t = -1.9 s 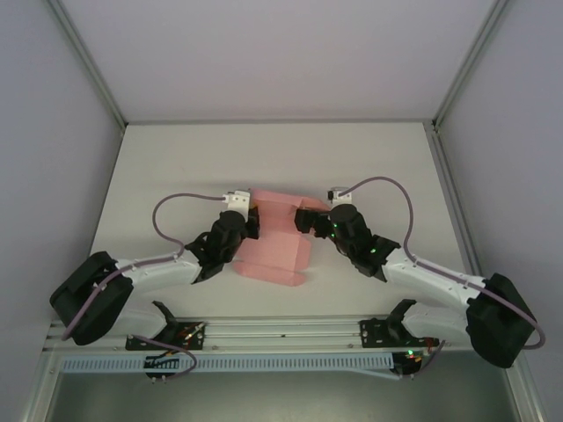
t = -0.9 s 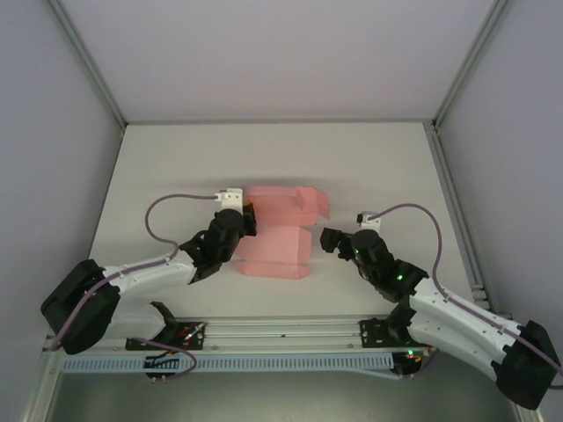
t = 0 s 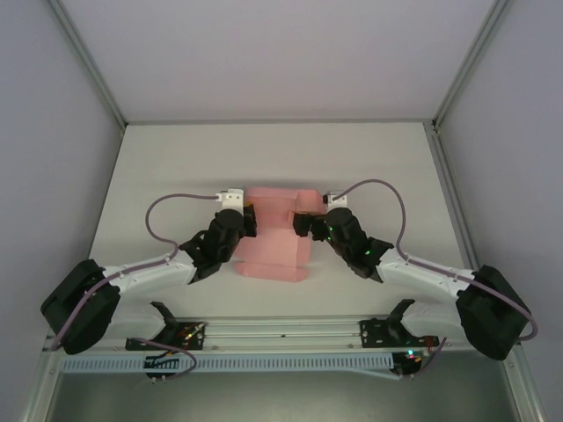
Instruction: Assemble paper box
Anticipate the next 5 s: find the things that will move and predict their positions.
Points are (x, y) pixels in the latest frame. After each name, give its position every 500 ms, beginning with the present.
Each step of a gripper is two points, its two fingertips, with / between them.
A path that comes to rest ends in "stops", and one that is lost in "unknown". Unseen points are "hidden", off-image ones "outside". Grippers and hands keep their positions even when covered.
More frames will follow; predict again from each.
pink paper box: (274, 230) (273, 228) (270, 229) (263, 231) (260, 231) (261, 229) (262, 229) (262, 229) (263, 228) (268, 221) (275, 219)
robot's left gripper: (249, 202)/(250, 202) (245, 200)/(245, 200) (241, 200)/(241, 200) (242, 200)/(243, 200) (234, 201)/(235, 201) (235, 200)/(235, 200) (236, 201)/(236, 201) (236, 201)/(236, 201) (236, 201)/(237, 201) (238, 198)/(238, 198) (244, 197)/(244, 197)
robot's right gripper: (296, 216)/(325, 212) (302, 214)/(330, 209) (347, 205)/(379, 211) (305, 211)/(331, 205) (285, 216)/(311, 205) (321, 211)/(352, 204) (296, 218)/(315, 204) (276, 218)/(291, 202) (277, 207)/(286, 200) (290, 189)/(292, 188) (300, 189)/(302, 188)

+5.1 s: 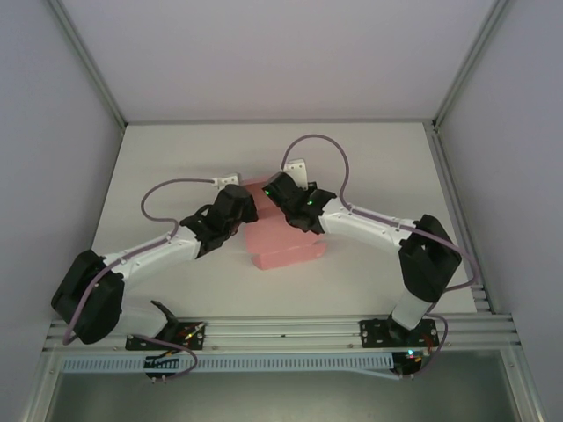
pink paper box: (276, 219) (266, 221) (257, 223) (255, 225) (266, 229) (266, 229) (266, 229) (266, 229) (266, 229) (273, 210) (275, 205)
robot's left gripper: (246, 198)/(247, 198) (246, 198)/(246, 198) (248, 168)/(248, 168) (278, 204)/(278, 205) (283, 205)/(283, 218) (287, 181)/(292, 212) (260, 166)/(286, 189) (201, 196)/(233, 192) (195, 198)/(227, 193) (196, 198)/(228, 194) (206, 199)/(237, 196)
robot's right gripper: (300, 189)/(302, 189) (283, 196)/(309, 187) (310, 197)/(341, 194) (340, 222)/(372, 225) (346, 229)/(377, 234) (343, 230)/(374, 235) (330, 230)/(361, 228) (290, 218)/(315, 200) (281, 224)/(294, 208) (296, 220)/(297, 219) (296, 233)/(298, 233)

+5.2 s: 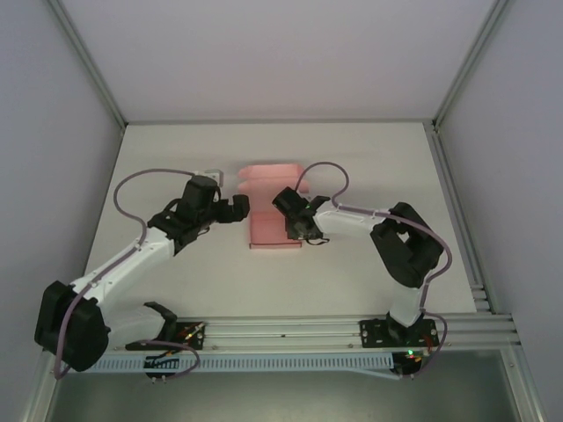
pink paper box: (274, 207) (274, 207) (274, 207) (277, 207) (279, 207) (279, 208) (278, 208) (278, 206) (275, 216) (266, 232) (261, 238)
robot's left gripper: (213, 200)/(243, 197) (220, 181)/(248, 182) (242, 180)/(250, 184) (249, 182)/(249, 182) (248, 184)/(248, 184) (255, 186)/(255, 186) (256, 186)/(256, 186) (256, 187)/(256, 187) (255, 205)/(256, 205) (240, 215)/(268, 219) (220, 229)/(248, 229)
robot's right gripper: (292, 233)/(304, 232) (288, 195)/(318, 190) (293, 183)/(307, 177) (297, 182)/(297, 182) (295, 184)/(296, 184) (301, 188)/(302, 188) (300, 182)/(300, 182) (298, 189)/(299, 189) (296, 206)/(296, 206) (284, 223)/(285, 223) (280, 248)/(280, 247)

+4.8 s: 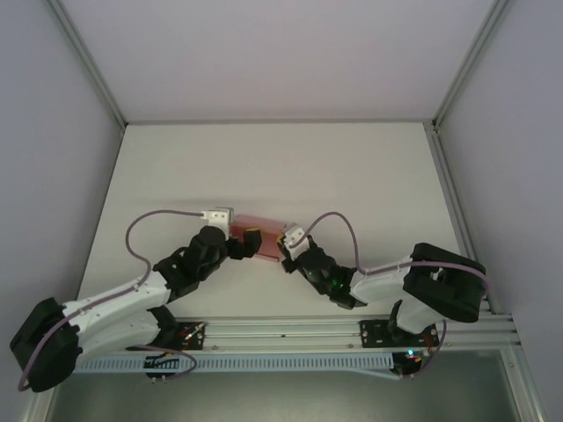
pink paper box: (259, 238) (264, 238) (265, 242) (268, 243) (274, 242) (275, 241) (275, 240) (274, 239) (269, 241) (270, 237) (294, 223)
robot's left gripper: (229, 226)/(257, 227) (208, 223)/(238, 218) (229, 220)/(253, 217) (250, 224)/(258, 224) (255, 223)/(259, 222) (254, 222)/(259, 221) (248, 230)/(260, 228) (251, 234)/(253, 233) (247, 237)/(248, 236) (246, 236)/(250, 233) (236, 213)/(252, 207)
robot's right gripper: (278, 238)/(278, 238) (282, 253)/(283, 253) (289, 263)/(290, 261) (286, 271)/(301, 249) (293, 236)/(321, 229) (294, 242)/(307, 241) (294, 241)/(305, 241) (292, 236)/(315, 238) (281, 236)/(298, 243) (280, 233)/(287, 236) (300, 217)/(311, 218)

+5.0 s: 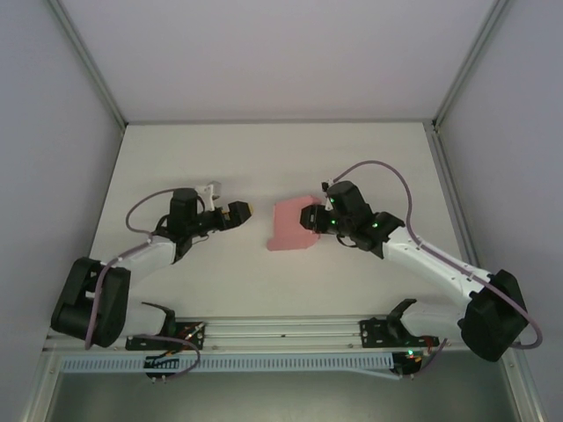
pink paper box: (294, 223) (297, 220) (298, 217) (295, 228) (291, 230) (289, 229) (283, 240) (279, 245) (279, 244) (279, 239) (279, 236)
robot's left gripper: (235, 213)/(252, 207) (228, 218)/(249, 215) (238, 213)/(260, 221) (279, 213)/(294, 245) (277, 223)/(287, 250) (278, 224)/(283, 237) (274, 235)/(277, 249) (271, 240)/(273, 253) (271, 238)/(274, 251) stops
robot's right gripper: (301, 217)/(311, 218) (304, 214)/(314, 217) (309, 211)/(316, 218) (304, 224)/(309, 234) (303, 223)/(308, 235) (304, 211)/(315, 237) (333, 195)/(352, 193) (303, 230)/(314, 218) (303, 232)/(306, 229) (303, 223)/(303, 223) (302, 224)/(302, 224)

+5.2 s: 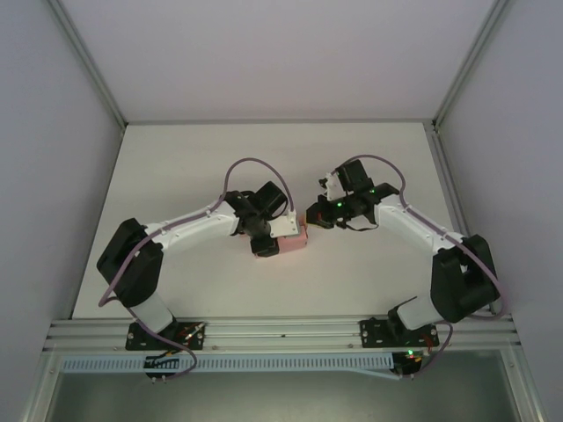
robot's right gripper: (302, 223)/(302, 223) (303, 225)/(303, 225) (304, 217)/(305, 217) (309, 218)/(309, 218) (310, 226)/(311, 227) (320, 240)/(322, 239) (311, 209)/(327, 204) (309, 225)/(319, 221) (312, 223)/(312, 223) (310, 222)/(310, 222) (311, 227)/(311, 227)

